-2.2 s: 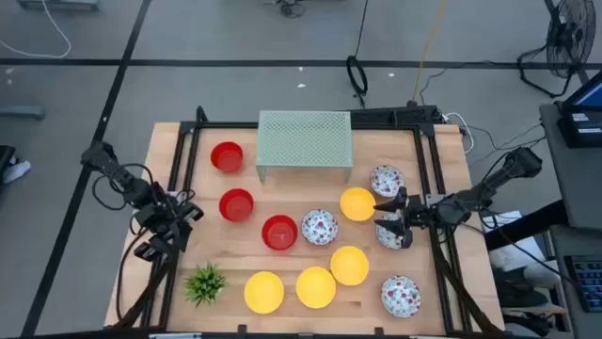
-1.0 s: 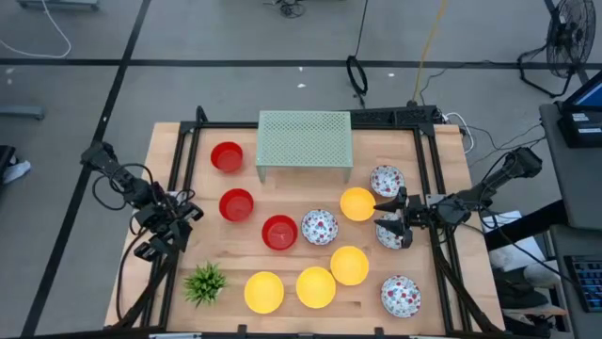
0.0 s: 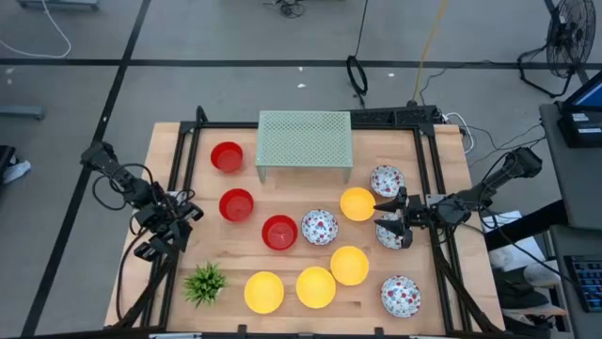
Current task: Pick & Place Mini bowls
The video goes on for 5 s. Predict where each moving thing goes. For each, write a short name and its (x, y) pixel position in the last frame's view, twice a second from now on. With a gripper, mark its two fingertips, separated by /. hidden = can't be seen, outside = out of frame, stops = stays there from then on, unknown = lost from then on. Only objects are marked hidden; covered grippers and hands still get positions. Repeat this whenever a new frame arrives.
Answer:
robot's right gripper: (374, 221)/(374, 209) (374, 221)/(374, 209) (374, 221)/(374, 209) (376, 219)/(375, 207) (377, 218)/(375, 207) (377, 217)/(375, 206) (382, 222)/(378, 211) (383, 205)/(382, 194) (365, 200)/(368, 188) (365, 199)/(371, 189) (382, 203)/(389, 194)

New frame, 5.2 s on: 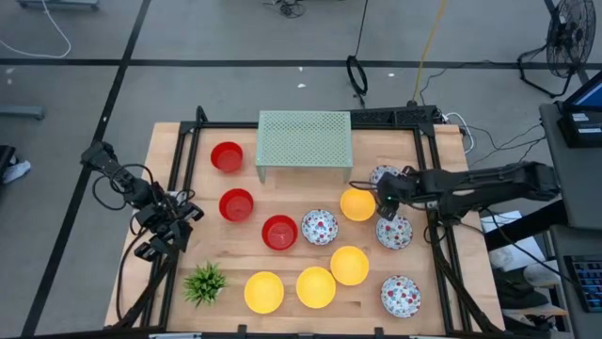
floral patterned bowl: (387, 181) (390, 180) (393, 173) (382, 154) (358, 135) (349, 123) (346, 120) (344, 122) (342, 123) (339, 124) (336, 124)
robot's right gripper: (383, 198)/(390, 188) (382, 196)/(386, 189) (385, 192)/(385, 192) (374, 163)/(374, 163) (341, 164)/(341, 164) (338, 138)/(338, 138) (333, 133)/(333, 133) (335, 133)/(335, 133) (336, 137)/(336, 137) (334, 140)/(335, 137) (332, 134)/(336, 126)

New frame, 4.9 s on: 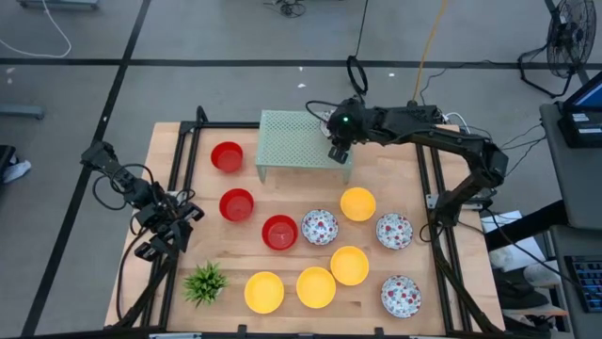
floral patterned bowl: (393, 231) (393, 231) (393, 231) (393, 231) hidden hidden (386, 212) (370, 179) (355, 147) (344, 123) (341, 117)
robot's right gripper: (331, 137)/(334, 129) (347, 164)/(351, 157) (368, 232)/(373, 225) (376, 241)/(383, 235) (383, 238)/(389, 234) (390, 235)/(391, 234) (370, 222)/(370, 222) (342, 199)/(342, 199) (337, 153)/(337, 153) (334, 129)/(334, 129) (331, 132)/(332, 131)

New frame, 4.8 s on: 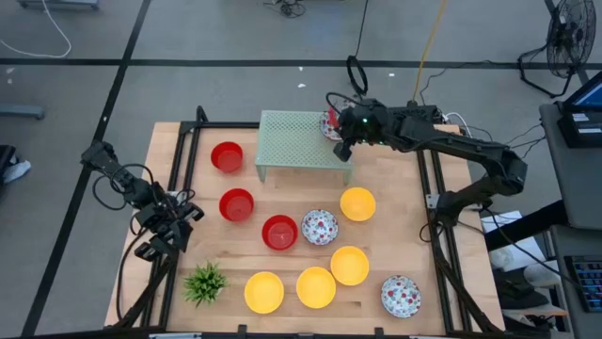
robot's left gripper: (183, 253)/(175, 261) (183, 253)/(175, 261) (183, 253)/(175, 261) (183, 253)/(175, 261) (183, 253)/(175, 261) (183, 253)/(174, 260) (183, 253)/(174, 260) (187, 249)/(179, 256) (189, 242)/(183, 250) (229, 185)/(230, 193) (235, 168)/(239, 174)
robot's right gripper: (334, 129)/(334, 129) (330, 131)/(330, 130) (329, 131)/(330, 128) (328, 131)/(330, 128) (324, 129)/(329, 121) (327, 158)/(328, 150) (336, 205)/(334, 197) (331, 216)/(330, 207) stops

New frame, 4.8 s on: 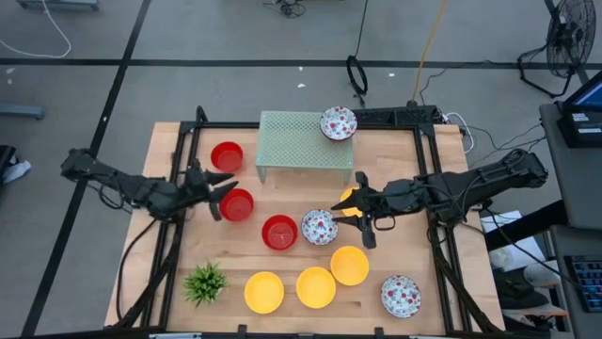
red bowl: (227, 156) (227, 156) (227, 156) (227, 156) (227, 154) (227, 153) (234, 148) (253, 141) (272, 133) (271, 127) (272, 126)
robot's left gripper: (236, 173)/(240, 180) (233, 167)/(237, 172) (228, 163)/(233, 167) (234, 165)/(239, 170) (234, 166)/(238, 171) (236, 168)/(236, 169) (243, 139)/(243, 139) (272, 152)/(272, 153) (277, 151)/(277, 151) (276, 144)/(276, 144) (278, 141)/(278, 142)

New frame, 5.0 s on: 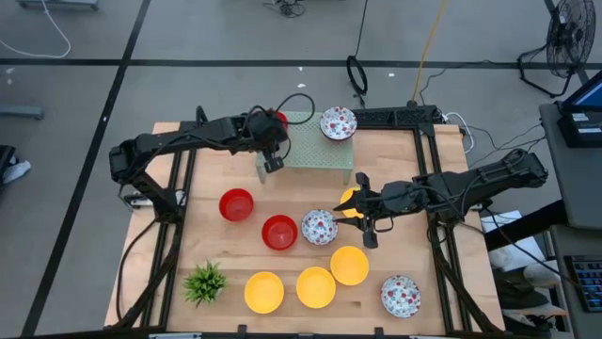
yellow bowl: (357, 203) (357, 203) (357, 203) (357, 203) (357, 203) (357, 203) (358, 202) (362, 203) (346, 196) (332, 171) (322, 158)
robot's left gripper: (278, 141)/(278, 142) (279, 143)/(279, 144) (278, 139)/(279, 144) (281, 138)/(283, 143) (287, 180)/(287, 186) (286, 204)/(285, 209) (285, 211)/(284, 217) (285, 215)/(283, 221) (284, 215)/(283, 221) (281, 216)/(280, 221) (279, 216)/(277, 222)
robot's right gripper: (334, 220)/(334, 211) (334, 220)/(334, 211) (334, 220)/(334, 211) (339, 221)/(339, 212) (356, 225)/(357, 218) (360, 227)/(360, 220) (362, 218)/(363, 212) (355, 219)/(355, 218) (335, 218)/(335, 218) (323, 184)/(323, 184) (306, 171)/(306, 171)

